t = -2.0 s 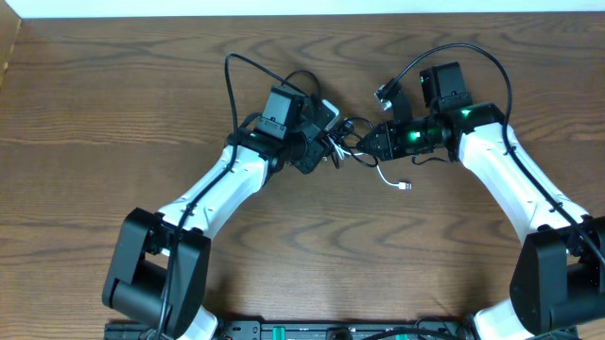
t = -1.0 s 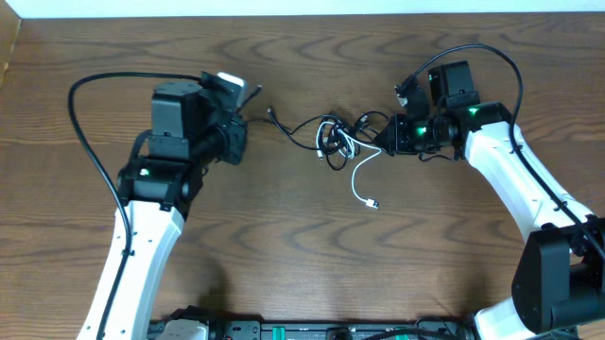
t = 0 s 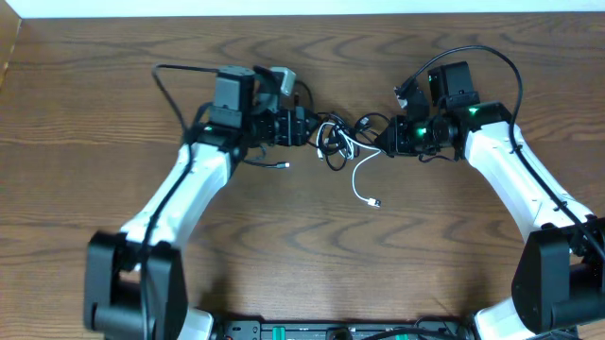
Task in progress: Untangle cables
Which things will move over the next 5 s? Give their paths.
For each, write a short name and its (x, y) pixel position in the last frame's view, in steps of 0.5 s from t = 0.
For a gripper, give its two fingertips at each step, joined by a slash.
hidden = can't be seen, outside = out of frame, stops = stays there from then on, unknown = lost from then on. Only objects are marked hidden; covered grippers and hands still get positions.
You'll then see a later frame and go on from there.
black cable: (326, 135) (324, 133) (324, 133) (323, 133) (321, 131) (324, 126) (334, 116) (334, 114) (310, 127) (295, 150) (282, 159)
white cable: (348, 156) (348, 156) (348, 156) (348, 156) (348, 156) (350, 154) (356, 150) (358, 150) (351, 157) (340, 172) (324, 178)
robot's left gripper: (296, 116)/(321, 120) (310, 112)/(328, 98) (326, 122)/(338, 104) (326, 114)/(338, 96) (340, 116)/(344, 110) (338, 105)/(340, 104) (271, 52)/(272, 52) (197, 36)/(198, 35) (210, 63)/(211, 62) stops
robot's right gripper: (377, 143)/(377, 143) (377, 143)/(377, 143) (377, 143)/(377, 143) (377, 143)/(377, 143) (377, 143)/(377, 143) (381, 148)/(381, 148) (405, 154)/(405, 154) (415, 155)/(415, 155) (378, 137)/(396, 143) (371, 133)/(384, 135) (344, 160)/(368, 157)

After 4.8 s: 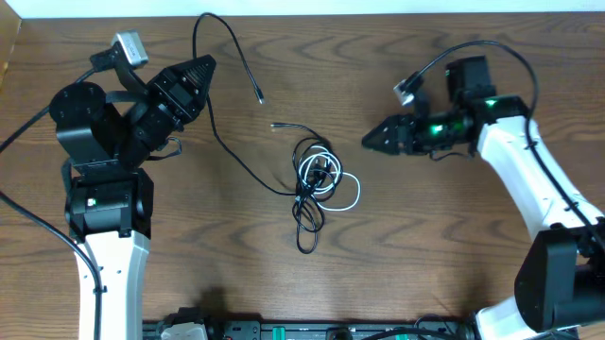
black cable: (282, 159) (282, 159) (282, 159) (282, 159) (295, 175) (303, 183) (303, 183) (303, 183) (303, 177) (303, 170) (304, 178)
white cable: (324, 178) (324, 178) (324, 178) (324, 178) (336, 176) (343, 175) (343, 175) (343, 174) (339, 162) (336, 151) (330, 160)
robot's left gripper: (211, 60)/(212, 59) (211, 60)/(212, 59) (211, 60)/(212, 59) (211, 60)/(212, 59) (206, 109)/(207, 108) (213, 131)/(233, 119) (282, 159)/(302, 150) (311, 163)/(329, 154) (332, 165)/(333, 165) (323, 143)/(324, 143) (314, 162)/(315, 161)
robot's right gripper: (363, 143)/(380, 145) (330, 172)/(356, 162) (327, 168)/(347, 158) (328, 173)/(340, 167) (356, 174)/(356, 174) (367, 160)/(367, 160) (346, 181)/(351, 180) (341, 182)/(348, 181) (343, 183)/(347, 183) (337, 174)/(345, 174) (348, 148)/(357, 148)

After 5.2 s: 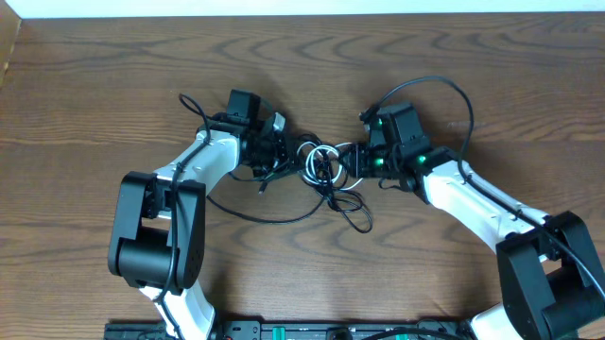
black cable: (304, 181) (305, 185) (307, 187) (308, 189) (309, 190) (308, 190) (305, 194) (304, 195) (304, 194) (304, 193) (309, 187)
white cable: (327, 163) (327, 169) (328, 172) (329, 175) (331, 177) (332, 178) (331, 185) (330, 186) (328, 186) (326, 184) (327, 174)
robot's left gripper: (304, 167)/(305, 167) (303, 174)/(304, 173) (309, 177)/(310, 177) (313, 179)/(314, 179) (313, 179)/(314, 179) (312, 180)/(313, 180) (302, 190)/(304, 189) stops
robot's right gripper: (340, 159)/(351, 159) (332, 178)/(342, 176) (329, 183)/(335, 182) (329, 186)/(335, 184) (330, 188)/(332, 188) (335, 172)/(335, 172) (375, 141)/(379, 141) (335, 191)/(345, 189) (325, 193)/(335, 191) (324, 187)/(324, 187) (379, 134)/(379, 134)

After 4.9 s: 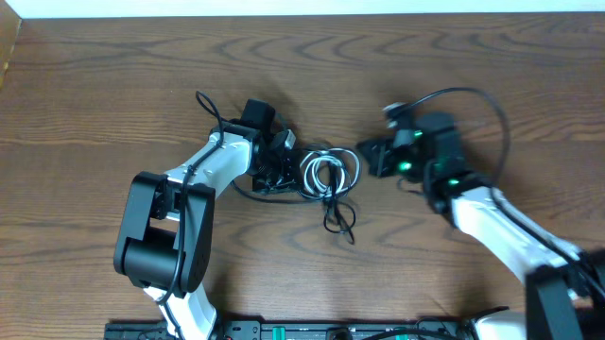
robot's right gripper: (360, 144)/(360, 144) (374, 155)/(389, 156) (337, 189)/(349, 187) (347, 166)/(347, 166) (374, 148)/(378, 148) (340, 183)/(357, 182) (344, 170)/(344, 170) (377, 123)/(377, 123) (353, 153)/(379, 155) (337, 176)/(363, 175) (346, 170)/(354, 172)

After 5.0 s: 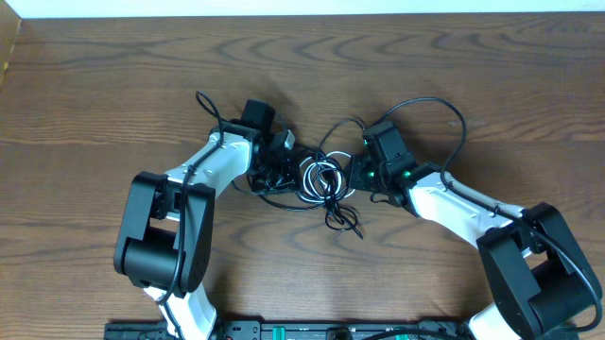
black cable: (320, 181) (324, 177) (335, 173) (331, 179) (331, 179) (331, 179) (331, 179) (332, 177) (341, 170) (349, 167) (345, 177)
robot's right gripper: (346, 170)/(354, 172) (375, 144)/(375, 144) (413, 95)/(421, 99) (363, 156)/(398, 165) (362, 181)/(383, 197) (366, 181)/(378, 195) (359, 180)/(371, 193) (363, 178)/(363, 178) (416, 118)/(416, 118) (454, 83)/(458, 85) (386, 150)/(410, 156)

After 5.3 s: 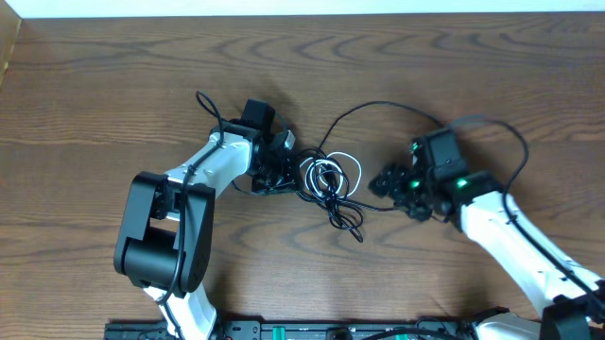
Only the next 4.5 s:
black cable: (345, 177) (345, 177) (345, 174) (345, 171) (345, 166) (352, 157) (354, 150) (349, 144) (347, 141) (340, 145)
white cable: (329, 176) (329, 176) (329, 176) (329, 176) (329, 176) (329, 176) (330, 172) (312, 167) (313, 160) (315, 159)
robot's left gripper: (302, 189)/(303, 189) (301, 189)/(303, 189) (302, 189)/(303, 189) (302, 189)/(303, 189) (302, 189)/(303, 189) (302, 189)/(303, 189) (306, 182)/(307, 182) (304, 149)/(305, 149) (304, 149)/(305, 149) (287, 165)/(288, 165)
robot's right gripper: (371, 187)/(394, 203) (364, 208)/(377, 229) (365, 194)/(374, 212) (369, 197)/(369, 197) (390, 182)/(390, 182) (451, 113)/(452, 114) (381, 136)/(405, 142) (322, 174)/(349, 170) (326, 177)/(326, 177) (389, 156)/(389, 156)

